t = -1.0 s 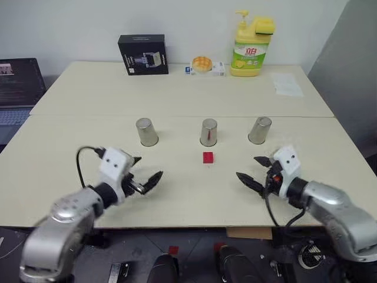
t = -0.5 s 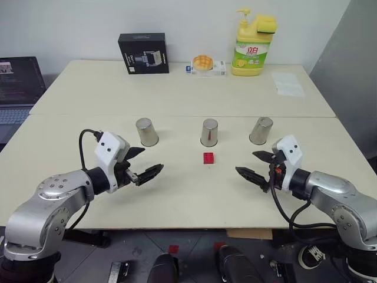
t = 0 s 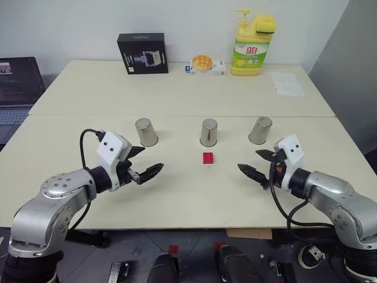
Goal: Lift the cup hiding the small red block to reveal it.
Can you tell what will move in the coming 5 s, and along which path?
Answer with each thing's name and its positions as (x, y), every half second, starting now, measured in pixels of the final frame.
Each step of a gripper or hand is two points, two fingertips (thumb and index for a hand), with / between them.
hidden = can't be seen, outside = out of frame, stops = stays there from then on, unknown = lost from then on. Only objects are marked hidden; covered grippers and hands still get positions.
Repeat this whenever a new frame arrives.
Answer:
small red block: (208, 158) (208, 158) hidden hidden hidden hidden hidden hidden hidden (157, 137) (157, 137)
steel cup: (147, 132) (147, 132) (148, 133) (149, 133) (175, 133) (192, 131) (203, 130) stops
steel cup: (209, 133) (209, 133) (204, 126) (200, 119) (174, 119) (163, 127) (156, 131) (156, 131) (154, 127) (147, 120) (138, 119)
left gripper: (145, 147)/(164, 163) (145, 147)/(163, 163) (144, 147)/(162, 163) (142, 146)/(161, 162) (140, 144)/(159, 158) (133, 137)/(155, 148) (136, 130)/(158, 138) (143, 127)/(164, 130) (144, 122)/(163, 122) (137, 115)/(155, 114) (128, 115)/(147, 114)
right gripper: (255, 152)/(237, 165) (254, 153)/(237, 166) (254, 154)/(236, 166) (253, 154)/(235, 166) (248, 154)/(232, 168) (237, 156)/(223, 173) (229, 158)/(216, 176) (230, 155)/(215, 173) (230, 154)/(215, 170) (231, 152)/(214, 167) (231, 149)/(214, 165)
hand on the left: outside (350, 79)/(343, 77) (290, 93)/(280, 93) (230, 108)/(216, 110) (199, 117)/(185, 113) (236, 110)/(226, 108) (287, 110)/(280, 108) outside outside (372, 137)/(366, 136) (358, 131)/(353, 131)
hand on the right: outside outside outside (153, 124)/(137, 130) (199, 119)/(187, 126) (268, 104)/(264, 114) (361, 125)/(359, 134) outside outside outside outside

